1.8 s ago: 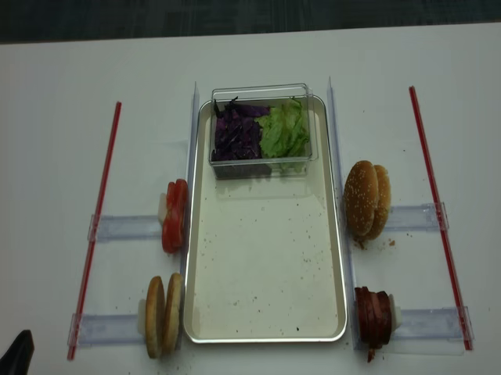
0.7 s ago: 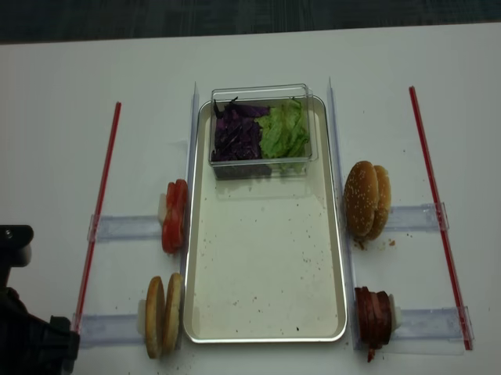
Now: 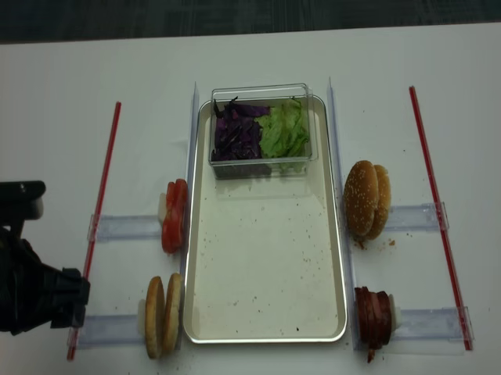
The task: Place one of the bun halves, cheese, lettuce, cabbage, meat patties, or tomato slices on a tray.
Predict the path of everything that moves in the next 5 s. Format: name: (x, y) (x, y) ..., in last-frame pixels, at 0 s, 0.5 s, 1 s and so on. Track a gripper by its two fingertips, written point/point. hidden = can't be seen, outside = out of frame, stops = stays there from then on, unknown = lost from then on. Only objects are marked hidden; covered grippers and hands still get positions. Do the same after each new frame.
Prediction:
black robot gripper: (17, 327)/(80, 325) (31, 311)/(93, 308) (66, 291)/(128, 288) (121, 290)/(183, 292) (150, 291)/(212, 295) (154, 289)/(216, 292) (156, 291)/(218, 294) (157, 308)/(215, 311) (156, 324)/(207, 328) (162, 322)/(187, 325) (164, 320)/(180, 322)

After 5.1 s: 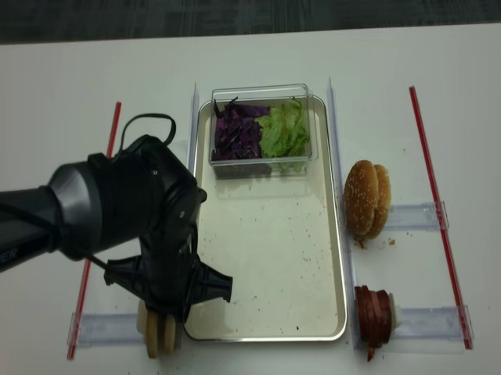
plain bun half with pale cut face: (171, 315) (174, 296) (173, 283) (175, 262) (173, 239) (198, 223) (247, 216) (267, 223) (268, 241) (264, 239) (265, 244)
plain bun half with golden crust: (154, 318) (161, 320) (163, 320) (172, 323) stops
black robot gripper: (164, 320)/(179, 322) (167, 301)/(181, 303) (166, 287)/(180, 289) (167, 266)/(182, 268) (164, 242)/(179, 244) (189, 227)/(202, 227) (238, 222)/(250, 221) (259, 230)/(270, 229) (260, 248)/(271, 247) (253, 247)/(267, 245) (247, 254)/(275, 245)

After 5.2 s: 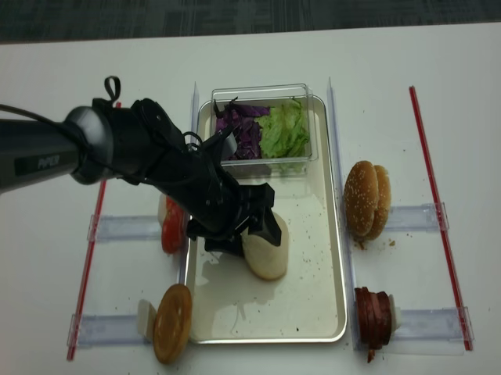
black robot gripper: (244, 256)/(279, 245) (240, 259)/(276, 249) (246, 239)/(282, 228) (243, 217)/(282, 207) (200, 215)/(243, 214) (139, 212)/(186, 221) (100, 204)/(150, 207) (44, 209)/(94, 204) (28, 268)/(79, 264) (13, 326)/(64, 323) (0, 372)/(50, 371)

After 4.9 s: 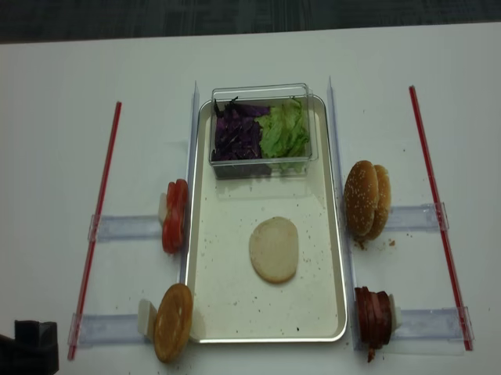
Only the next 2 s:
black robot gripper: (0, 373)/(52, 373) (0, 359)/(40, 356) (0, 344)/(28, 338) (0, 337)/(23, 331) (0, 337)/(23, 331)

